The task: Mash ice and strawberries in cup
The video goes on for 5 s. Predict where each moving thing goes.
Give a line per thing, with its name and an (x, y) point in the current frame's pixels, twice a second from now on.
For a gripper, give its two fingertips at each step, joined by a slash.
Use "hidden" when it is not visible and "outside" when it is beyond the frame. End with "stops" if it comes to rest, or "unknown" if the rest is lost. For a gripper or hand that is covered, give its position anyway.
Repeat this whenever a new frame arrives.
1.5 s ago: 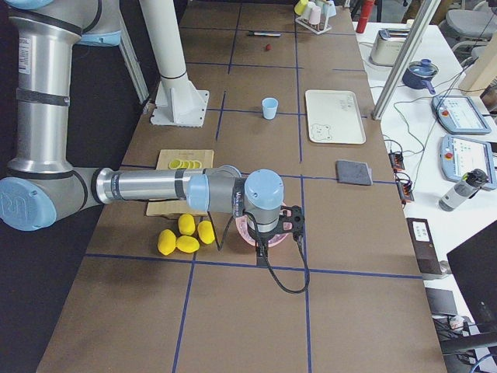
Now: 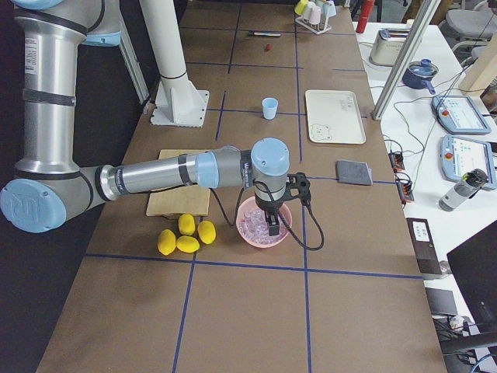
clear ice cube: (268, 235) (268, 235) (268, 235) (268, 235) (268, 235) (268, 235) (268, 235) (268, 234) (268, 233) (273, 219) (287, 183)
robot's right gripper: (267, 203)/(272, 229) (265, 195)/(275, 218) (264, 200)/(275, 220) (259, 209)/(269, 225) (254, 218)/(264, 232) (252, 224)/(260, 236) (252, 224)/(260, 235) (254, 225)/(262, 236) (255, 227)/(259, 233) (261, 218)/(264, 223) (271, 188)/(274, 193)

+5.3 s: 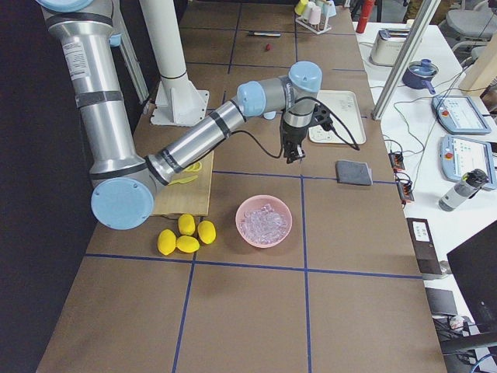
clear ice cube: (295, 161) (283, 115) (276, 96) (274, 96) (271, 96) hidden hidden hidden hidden hidden hidden
robot's right gripper: (287, 156)/(289, 161) (282, 106)/(283, 110) (270, 87)/(270, 90) (269, 91)/(269, 94) (269, 95)/(270, 97) (269, 95)/(270, 98) (269, 92)/(270, 99) (270, 86)/(271, 98) (273, 93)/(274, 107) (270, 129)/(274, 147) (261, 169)/(264, 190)

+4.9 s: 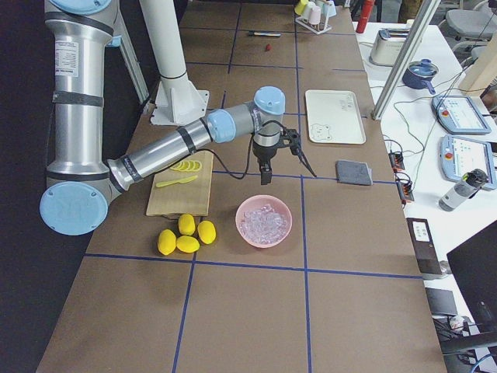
clear ice cube: (259, 225) (259, 225) (259, 225) (259, 225) (259, 225) (259, 225) (259, 225) (259, 221) (261, 214) (262, 207) (268, 180)
robot's right gripper: (261, 162)/(264, 183) (260, 183)/(262, 204) (255, 197)/(258, 217) (253, 206)/(255, 224) (254, 207)/(256, 220) (253, 209)/(256, 221) (252, 211)/(254, 223) (251, 213)/(254, 225) (251, 213)/(253, 224) (254, 212)/(256, 216) (263, 181)/(264, 186)

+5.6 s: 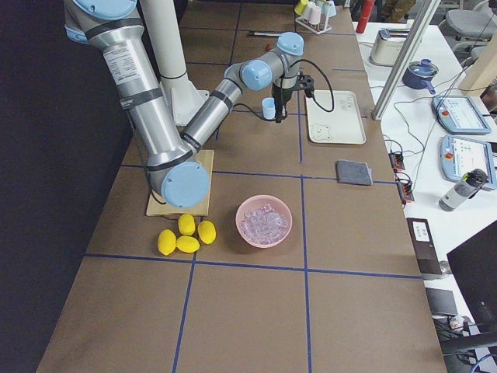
clear ice cube: (281, 120) (279, 113) (276, 105) (275, 101) hidden hidden hidden hidden hidden hidden hidden
robot's right gripper: (277, 117)/(278, 121) (275, 98)/(276, 101) (274, 99)/(274, 102) (272, 98)/(272, 101) (270, 97)/(271, 100) (270, 94)/(271, 101) (270, 90)/(271, 101) (272, 85)/(273, 98) (278, 96)/(278, 111) (280, 132)/(282, 151) (276, 173)/(282, 193)

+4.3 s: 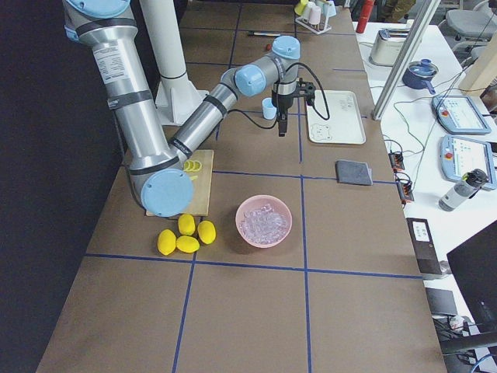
robot's right gripper: (280, 117)/(282, 134) (275, 162)/(281, 182) (275, 191)/(282, 211) (266, 206)/(273, 224) (264, 211)/(271, 228) stops

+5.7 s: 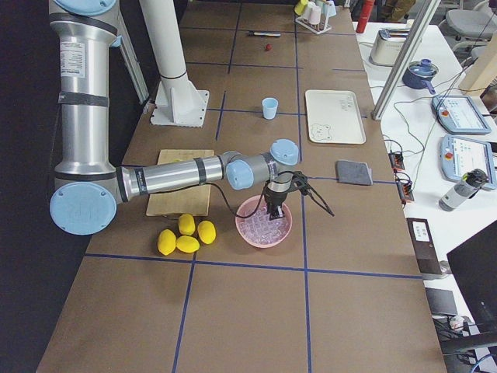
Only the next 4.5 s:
clear ice cube: (277, 218) (287, 186) (286, 144) (279, 102) (276, 98) (274, 96) (271, 95) hidden hidden hidden
robot's left gripper: outside outside outside outside outside outside outside outside outside outside/(284, 6)
robot's right gripper: (269, 214)/(272, 219) (277, 186)/(278, 190) (289, 134)/(291, 139) (276, 98)/(277, 101) (272, 93)/(273, 96) (269, 96)/(269, 99) (269, 94)/(270, 97) (270, 91)/(270, 98) (270, 88)/(271, 99) (279, 87)/(280, 100)

